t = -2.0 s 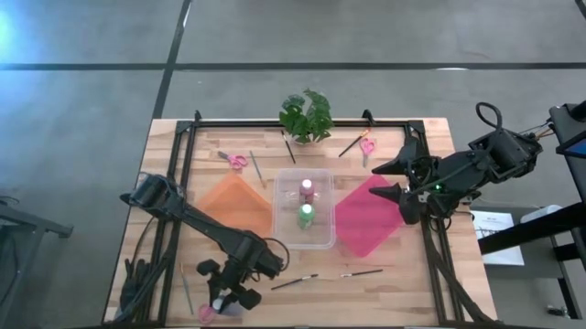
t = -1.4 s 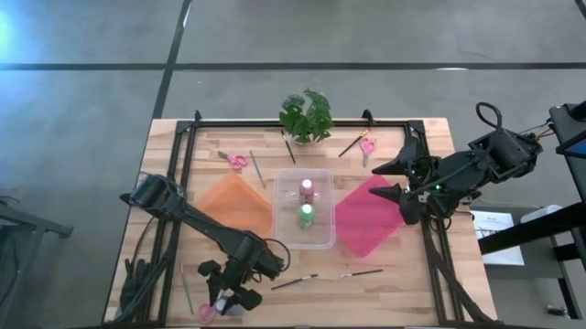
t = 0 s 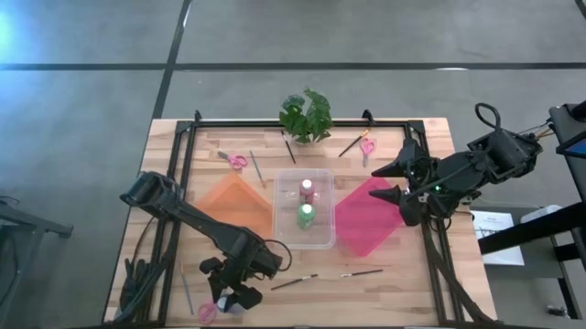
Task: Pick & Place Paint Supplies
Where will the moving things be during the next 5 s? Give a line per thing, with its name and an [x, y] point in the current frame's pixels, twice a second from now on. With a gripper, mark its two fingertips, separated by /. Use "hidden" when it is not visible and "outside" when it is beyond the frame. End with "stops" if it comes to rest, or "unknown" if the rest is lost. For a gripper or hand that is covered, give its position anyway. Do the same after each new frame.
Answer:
robot's left gripper: [215, 303]/[224, 312] [216, 304]/[226, 312] [213, 304]/[223, 313] [242, 310]/[244, 320] [285, 269]/[277, 289] [227, 259]/[219, 276] [213, 285]/[204, 302] [222, 296]/[211, 314] [231, 296]/[221, 314] [233, 296]/[224, 313] [233, 300]/[226, 313]
robot's right gripper: [369, 193]/[371, 176] [367, 196]/[370, 179] [371, 195]/[373, 178] [374, 192]/[375, 176] [372, 184]/[375, 171] [370, 174]/[374, 164] [370, 172]/[375, 162] stops

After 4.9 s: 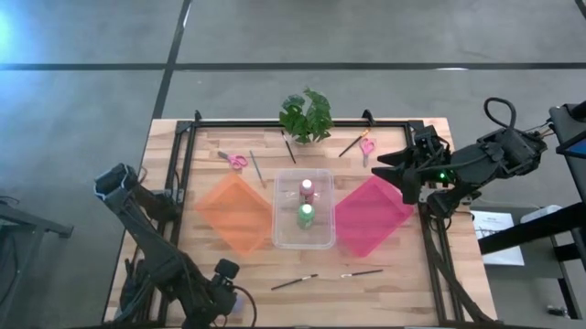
blue paint bottle: [232, 304] [232, 305] [236, 292] [262, 251] [284, 236] [299, 232] [307, 230] [307, 230] hidden hidden hidden
robot's left gripper: [232, 300]/[226, 313] [233, 302]/[228, 312] [241, 283]/[237, 292] [265, 234]/[263, 244] [286, 220]/[286, 230] [298, 216]/[300, 226] [307, 212]/[310, 221] [307, 215]/[310, 224] [307, 219]/[310, 227] [307, 224]/[310, 232] [308, 230]/[311, 238]

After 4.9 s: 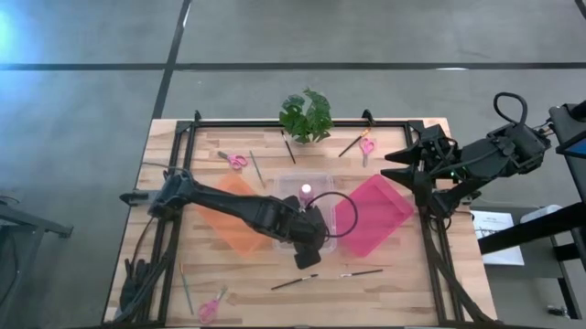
robot's left gripper: [309, 230]/[312, 238] [308, 230]/[311, 238] [308, 231]/[311, 239] [308, 230]/[313, 242] [305, 225]/[311, 238] [292, 211]/[296, 226] [239, 233]/[239, 249] [204, 263]/[208, 278] [211, 283]/[220, 292] [214, 286]/[223, 293] [219, 295]/[223, 299]
robot's right gripper: [380, 172]/[384, 159] [381, 172]/[385, 159] [381, 172]/[385, 159] [381, 172]/[385, 159] [381, 172]/[385, 159] [381, 172]/[386, 159] [382, 165]/[387, 152] [378, 159]/[385, 150] stops

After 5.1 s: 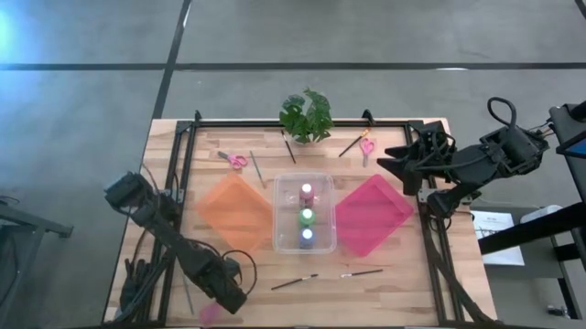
pink scissors: [213, 307] [213, 307] [213, 307] [212, 306] [208, 298] [207, 291] [225, 282] [261, 253] [295, 200] [297, 196] [299, 195]
robot's left gripper: [220, 297]/[225, 301] [220, 295]/[225, 299] [220, 295]/[224, 299] [218, 295]/[219, 296] [219, 286]/[219, 286] [220, 283]/[220, 283] [232, 275]/[232, 275] [275, 245]/[275, 245] [295, 190]/[295, 190] [297, 185]/[297, 185] [298, 185]/[298, 185]
robot's right gripper: [377, 161]/[384, 152] [377, 162]/[384, 153] [373, 167]/[381, 158] [375, 165]/[382, 156] [375, 165]/[383, 156] [375, 164]/[383, 156] [375, 165]/[383, 156] [364, 179]/[370, 169] [338, 205]/[343, 192] [310, 209]/[317, 197] [302, 207]/[309, 195]

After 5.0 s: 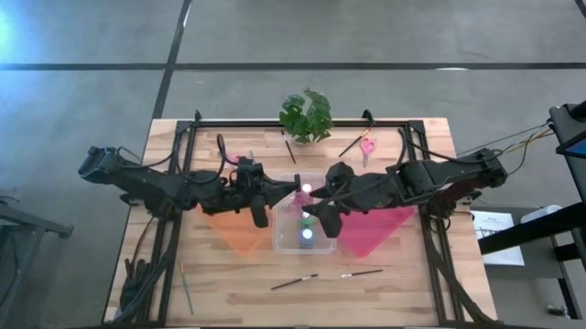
pink scissors: [299, 195] [299, 195] [299, 195] hidden hidden hidden hidden [367, 209] [365, 210] [349, 213] [349, 213]
robot's left gripper: [298, 185]/[298, 185] [298, 185]/[298, 185] [298, 184]/[298, 185] [293, 177]/[295, 191] [266, 178]/[271, 193] stops
robot's right gripper: [302, 207]/[309, 195] [297, 207]/[298, 205] [298, 206]/[298, 206] [301, 204]/[301, 203] [367, 196]/[368, 195] [383, 212]/[383, 212] [375, 212]/[376, 212] [362, 211]/[363, 212] [362, 210]/[365, 211] [357, 203]/[363, 206] [357, 166]/[362, 162]

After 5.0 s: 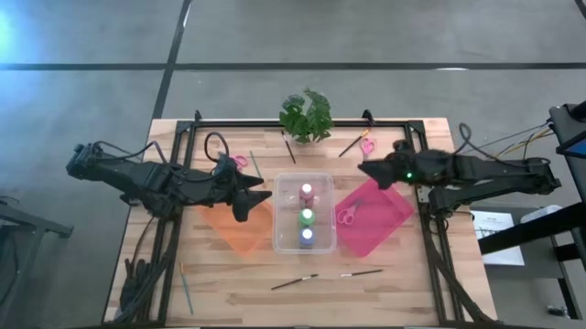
robot's right gripper: [357, 166]/[362, 162] [379, 123]/[389, 118] [388, 112]/[401, 111] [371, 139]/[382, 137] [366, 161]/[377, 161] [359, 157]/[370, 157] [361, 156]/[370, 157] [366, 159]/[368, 160] [366, 159]/[367, 159] [370, 157]/[371, 158] [376, 151]/[377, 151]

